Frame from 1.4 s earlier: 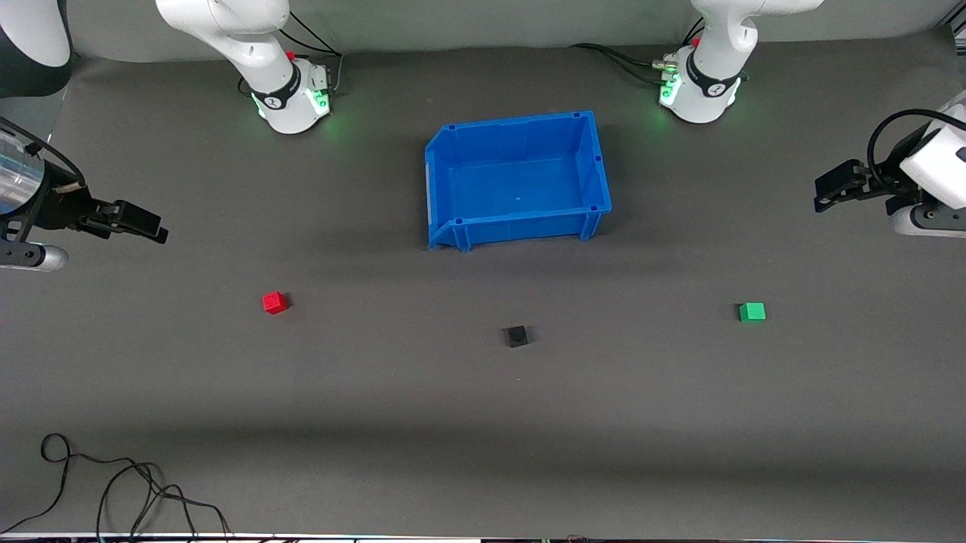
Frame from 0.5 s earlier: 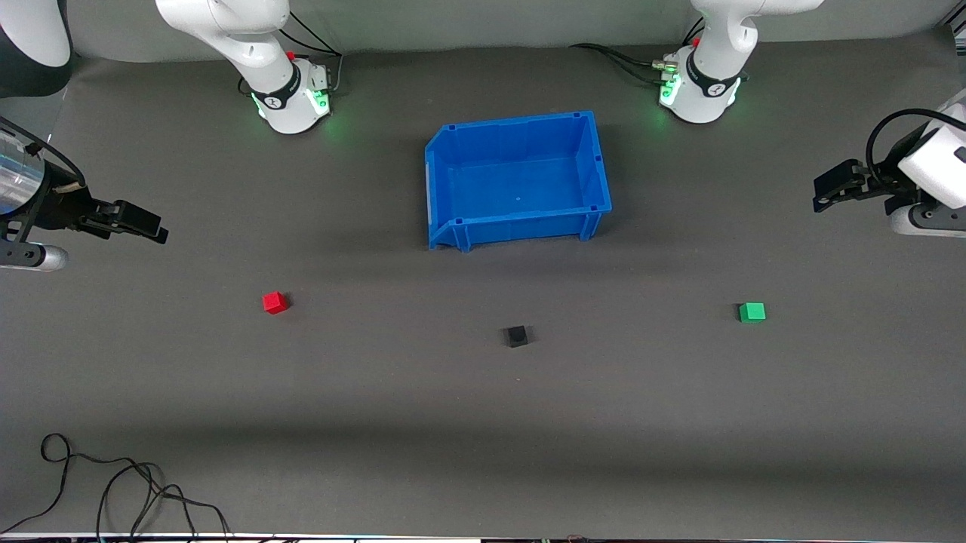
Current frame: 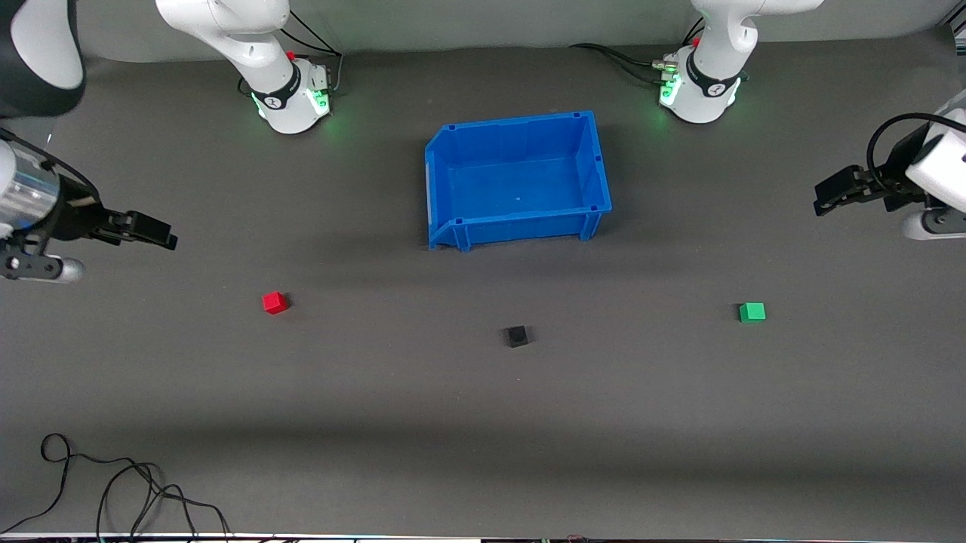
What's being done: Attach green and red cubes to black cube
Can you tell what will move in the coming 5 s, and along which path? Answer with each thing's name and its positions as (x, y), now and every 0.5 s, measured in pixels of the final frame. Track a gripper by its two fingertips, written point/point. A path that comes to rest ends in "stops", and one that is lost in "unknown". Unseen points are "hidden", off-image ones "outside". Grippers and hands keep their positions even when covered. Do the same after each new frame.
red cube: (275, 302) (275, 302) (275, 302) (275, 302) (275, 303) (275, 305) (271, 306) (277, 307) (296, 316) (324, 334) (382, 350)
green cube: (752, 312) (752, 312) (752, 312) (752, 312) (752, 312) (752, 312) (752, 312) (752, 313) (758, 320) (749, 330) (674, 338)
robot's left gripper: (820, 209)/(884, 205) (845, 237)/(877, 197) (858, 274)/(862, 227) (816, 300)/(812, 256) (783, 321)/(778, 281) (766, 331)/(761, 292) (760, 332)/(754, 294) (754, 324)/(752, 305) (760, 329)/(757, 314) (754, 340)/(752, 323) (674, 349)/(673, 331)
robot's right gripper: (124, 240)/(174, 244) (177, 274)/(224, 271) (231, 288)/(273, 283) (250, 304)/(289, 295) (249, 312)/(286, 300) (260, 311)/(290, 302) (266, 311)/(282, 307) (273, 309)/(287, 310) (288, 317)/(299, 326) (323, 333)/(327, 348) (384, 347)/(384, 365)

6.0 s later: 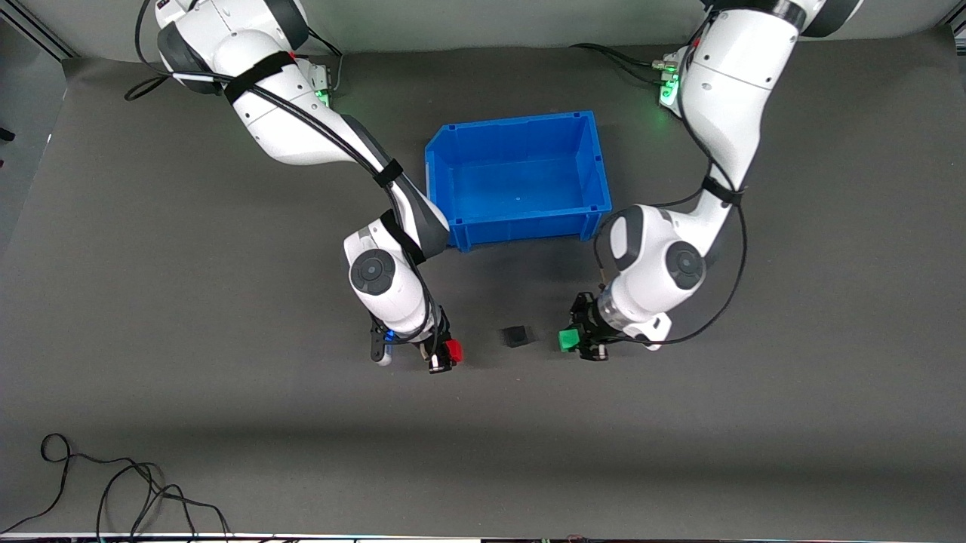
red cube: (451, 351) (461, 349) (473, 348) (487, 346) (495, 342) (495, 343) (494, 345) stops
green cube: (569, 339) (557, 337) (550, 335) (544, 333) (535, 330) (529, 330) (528, 336) stops
robot's left gripper: (569, 349)/(565, 333) (554, 346)/(550, 331) (554, 346)/(550, 331) (547, 342)/(543, 327) (534, 337)/(530, 323) (529, 340)/(524, 325) (529, 343)/(524, 329) (531, 353)/(520, 319) (546, 361)/(536, 323) (645, 359)/(653, 316) (742, 322)/(771, 289)
robot's right gripper: (451, 347)/(452, 364) (455, 345)/(456, 362) (470, 347)/(470, 364) (491, 340)/(491, 356) (493, 339)/(493, 355) (493, 339)/(494, 355) (493, 341)/(493, 357) (493, 343)/(493, 368) (483, 348)/(483, 386) (436, 348)/(441, 391) (348, 296)/(368, 342)

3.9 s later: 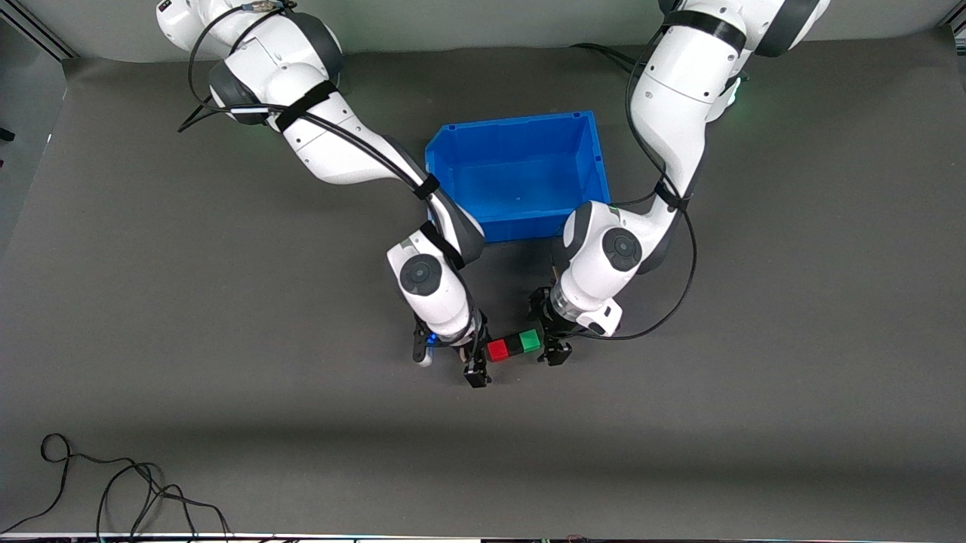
robot's left gripper: (540, 359)/(529, 322) (617, 362)/(621, 319) (724, 332)/(748, 295) (790, 293)/(839, 279) (820, 242)/(880, 240) (816, 230)/(879, 231) (814, 229)/(878, 231) (821, 216)/(887, 220) (821, 214)/(887, 215) stops
robot's right gripper: (486, 344)/(486, 382) (451, 351)/(455, 393) (370, 309)/(387, 355) (219, 247)/(254, 288) (91, 221)/(141, 238) (86, 241)/(136, 252) (82, 244)/(136, 248) (107, 226)/(158, 233) (121, 223)/(171, 231) stops

